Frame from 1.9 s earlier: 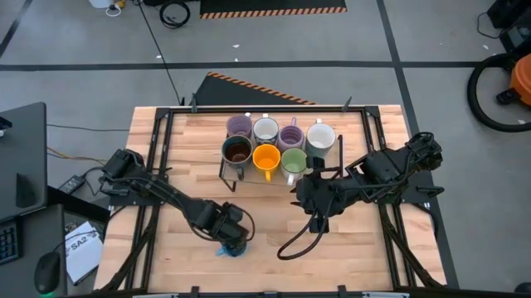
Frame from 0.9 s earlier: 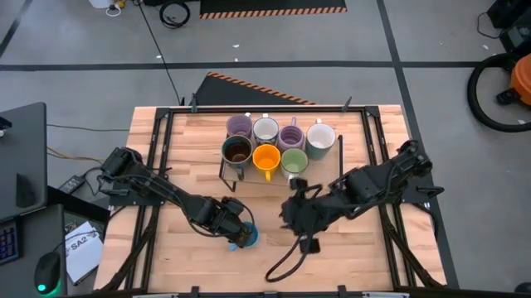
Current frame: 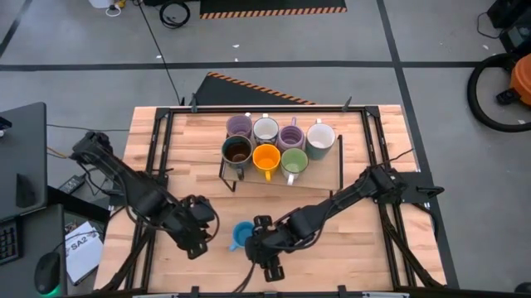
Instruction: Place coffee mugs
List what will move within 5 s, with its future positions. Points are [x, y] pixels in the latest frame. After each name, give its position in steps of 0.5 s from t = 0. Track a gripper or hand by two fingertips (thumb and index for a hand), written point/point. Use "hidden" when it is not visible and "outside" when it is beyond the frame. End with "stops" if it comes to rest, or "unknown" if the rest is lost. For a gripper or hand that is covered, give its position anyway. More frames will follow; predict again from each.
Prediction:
blue mug: [244, 235] [244, 235] [245, 235] [250, 234] [276, 230] [307, 207] [323, 186] [325, 175] [325, 167] stops
robot's left gripper: [208, 228]/[211, 238] [205, 217]/[208, 225] [205, 214]/[208, 223] [205, 214]/[208, 223] [205, 212]/[208, 221] [207, 209]/[210, 218] [207, 208]/[211, 216] [209, 205]/[212, 213] stops
robot's right gripper: [257, 263]/[255, 250] [248, 254]/[244, 240] [251, 252]/[248, 240] [254, 247]/[253, 245] [282, 247]/[281, 245] [317, 222]/[316, 220] [333, 198]/[332, 196] [336, 188]/[334, 185] [333, 177]/[331, 174] [333, 179]/[331, 175] [331, 176]/[328, 169]

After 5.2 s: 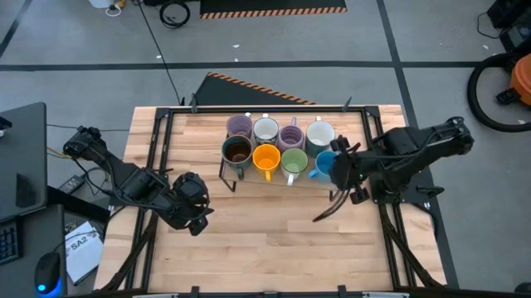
robot's right gripper: [331, 181]/[328, 172] [313, 191]/[312, 181] [314, 193]/[318, 184] [306, 207]/[310, 201] [315, 204]/[316, 202] [338, 184]/[339, 183] [342, 166]/[343, 165] [345, 155]/[345, 155] [343, 152]/[343, 152] [339, 153]/[339, 153] [336, 154]/[336, 154]

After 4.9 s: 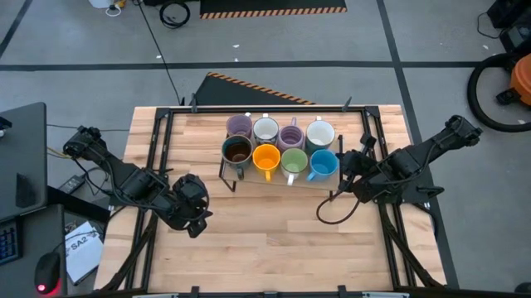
robot's right gripper: [336, 154]/[336, 154] [340, 153]/[340, 153] [315, 182]/[315, 182] [308, 196]/[305, 188] [310, 192]/[305, 182] [311, 189]/[305, 180] [314, 190]/[308, 180] [313, 185]/[307, 175] [321, 191]/[315, 184] [323, 195]/[318, 188] [331, 183]/[330, 174]

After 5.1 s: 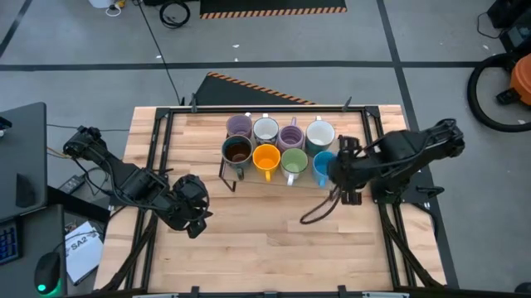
human hand: outside outside outside outside outside outside outside outside outside [13, 270]/[26, 251] [29, 275]/[41, 252]
robot's left gripper: [209, 206]/[212, 215] [203, 182]/[205, 189] [196, 170]/[197, 171] [199, 162]/[199, 162] [199, 151]/[199, 151] [205, 150]/[205, 150] stops
robot's right gripper: [332, 179]/[332, 170] [334, 166]/[335, 160] [349, 151]/[349, 148] [356, 146]/[356, 146] [352, 145]/[352, 145] stops

